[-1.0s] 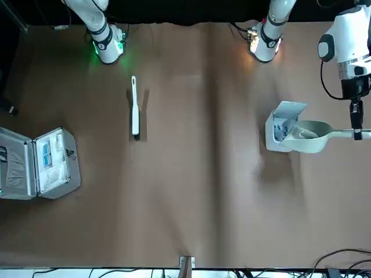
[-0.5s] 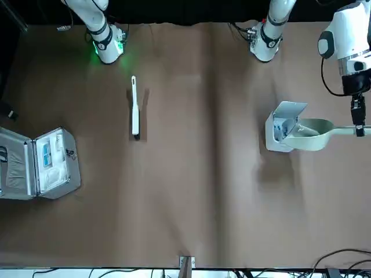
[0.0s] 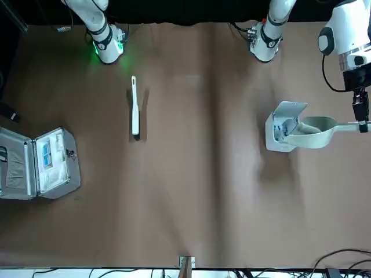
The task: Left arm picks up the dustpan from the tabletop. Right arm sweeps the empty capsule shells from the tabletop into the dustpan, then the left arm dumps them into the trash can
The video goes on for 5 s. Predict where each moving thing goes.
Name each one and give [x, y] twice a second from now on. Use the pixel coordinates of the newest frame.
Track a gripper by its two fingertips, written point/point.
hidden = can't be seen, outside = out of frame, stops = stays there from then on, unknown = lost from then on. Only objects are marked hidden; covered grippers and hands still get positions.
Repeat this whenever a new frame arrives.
pale green dustpan: [319, 131] [319, 131] [318, 131] [324, 131] [333, 134] [344, 137] [345, 146] [340, 164] [329, 172] [326, 176] [327, 179]
left gripper: [17, 122]/[20, 118] [13, 123]/[16, 119] [23, 120]/[25, 116] [19, 120]/[22, 116] [16, 120]/[19, 116] [12, 120]/[15, 116] [14, 121]/[16, 117] [18, 122]/[20, 118] [18, 126]/[20, 122] [22, 139]/[25, 134] [15, 143]/[17, 138]
right gripper: [364, 132]/[363, 125] [364, 132]/[363, 125] [360, 133]/[359, 126] [366, 138]/[366, 130] outside outside outside outside [364, 186]/[364, 176] [360, 189]/[360, 179] [361, 191]/[362, 181]

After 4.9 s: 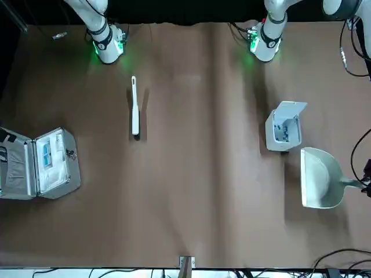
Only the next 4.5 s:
pale green dustpan: [328, 178] [326, 181] [324, 183] [323, 186] stops
left gripper: [13, 142]/[16, 137] [18, 145]/[21, 140] [24, 148]/[26, 143] [36, 149]/[38, 144] [52, 147]/[54, 142] [55, 143]/[57, 138] [42, 133]/[45, 128] [40, 124]/[42, 119] [44, 120]/[46, 115] [52, 120]/[54, 115]
right gripper: [362, 191]/[363, 180] [359, 192]/[359, 182] [356, 194]/[356, 184] [357, 198]/[356, 183] outside outside [352, 168]/[349, 163] [324, 146]/[321, 140] [312, 133]/[311, 127] [309, 132]/[308, 125]

